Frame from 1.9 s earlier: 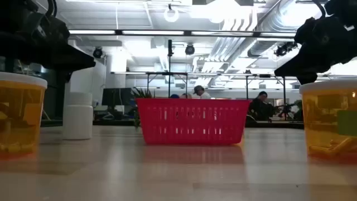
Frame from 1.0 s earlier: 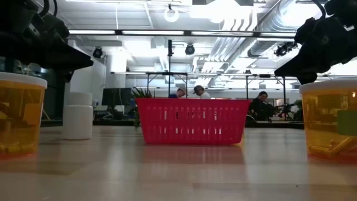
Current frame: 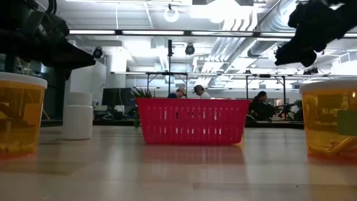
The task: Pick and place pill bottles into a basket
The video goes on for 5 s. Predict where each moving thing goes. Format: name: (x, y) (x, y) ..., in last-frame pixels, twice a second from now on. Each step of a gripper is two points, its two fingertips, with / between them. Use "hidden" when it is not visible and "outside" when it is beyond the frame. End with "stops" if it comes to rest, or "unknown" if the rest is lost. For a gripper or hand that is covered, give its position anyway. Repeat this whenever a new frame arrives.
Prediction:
robot's right gripper: (276, 61)/(275, 66) (266, 84)/(263, 89) (244, 92)/(240, 97) (236, 95)/(234, 100) (232, 94)/(232, 100) (226, 96)/(229, 99) (231, 96)/(236, 100) (230, 96)/(237, 102) (232, 116)/(239, 120) (228, 116)/(235, 120) (230, 117)/(234, 119)

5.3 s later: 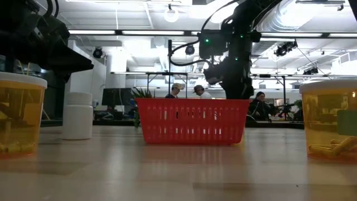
small amber pill bottle: hidden hidden hidden (220, 86) (219, 74) (219, 72) (217, 76) (215, 91) (214, 107) (213, 111) (214, 113)
robot's right gripper: (231, 117)/(235, 119) (231, 117)/(235, 119) (224, 103)/(228, 106) (214, 79)/(218, 82) (214, 69)/(218, 75) (210, 60)/(215, 67) (207, 60)/(213, 68) (207, 86)/(213, 91) (205, 100)/(211, 103) (205, 107)/(212, 109) (206, 107)/(213, 109)

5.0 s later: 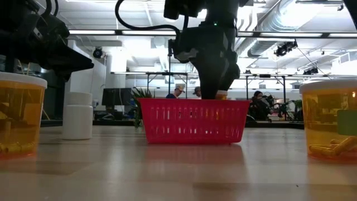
robot's right gripper: (206, 107)/(213, 109) (207, 114)/(214, 116) (207, 113)/(217, 116) (196, 91)/(208, 97) (173, 76)/(186, 81) (158, 84)/(171, 90) (154, 97)/(167, 102) (155, 102)/(168, 107) (151, 102)/(162, 108) (149, 109)/(159, 113) (149, 109)/(156, 112)

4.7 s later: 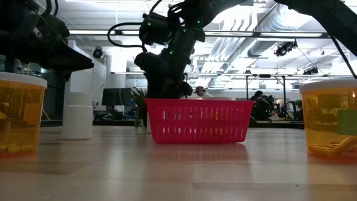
white pill bottle: (156, 117) (155, 115) (155, 103) (159, 82) (169, 75) (174, 81) (177, 89) (185, 96) (197, 102) (203, 100) (177, 100)
robot's right gripper: (149, 109)/(158, 112) (149, 108)/(156, 112) (148, 95)/(155, 98) (155, 71)/(162, 75) (162, 66)/(170, 70) (170, 60)/(179, 64) (170, 63)/(181, 66) (174, 95)/(185, 94) (187, 95)/(199, 94) (199, 94)/(210, 92) (163, 89)/(177, 89)

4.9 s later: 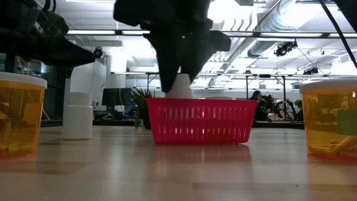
white pill bottle: (179, 99) (171, 106) (163, 113) (164, 114) stops
red plastic basket: (201, 121) (197, 121) (192, 121) stops
robot's left gripper: (95, 61)/(92, 55) (95, 61)/(92, 55) (95, 61)/(92, 55) (95, 61)/(92, 55) (95, 61)/(92, 55) (95, 60)/(92, 55) (95, 51)/(92, 45) (95, 47)/(91, 40) (96, 43)/(93, 36) (96, 32)/(92, 24) (89, 13)/(84, 4)
robot's right gripper: (169, 90)/(182, 90) (152, 87)/(166, 88) (152, 91)/(170, 94) (152, 95)/(175, 97) (138, 91)/(162, 97) (112, 50)/(133, 66) (102, 33)/(120, 51) outside/(147, 8) outside outside (212, 4)/(216, 18)

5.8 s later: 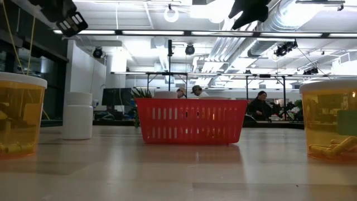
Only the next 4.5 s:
robot's left gripper: (60, 20)/(49, 7) (48, 13)/outside (43, 44)/(22, 26) (83, 44)/(53, 6) (14, 67)/outside (46, 74)/outside (59, 85)/outside (65, 85)/(7, 34) (48, 109)/outside (48, 115)/outside
robot's right gripper: (229, 19)/(233, 29) (230, 19)/(235, 29) (232, 20)/(235, 29) (233, 20)/(236, 30) (237, 23)/(239, 32) (237, 24)/(239, 32) (237, 24)/(239, 32) (237, 24)/(239, 32) (238, 25)/(240, 33) (240, 26)/(241, 34)

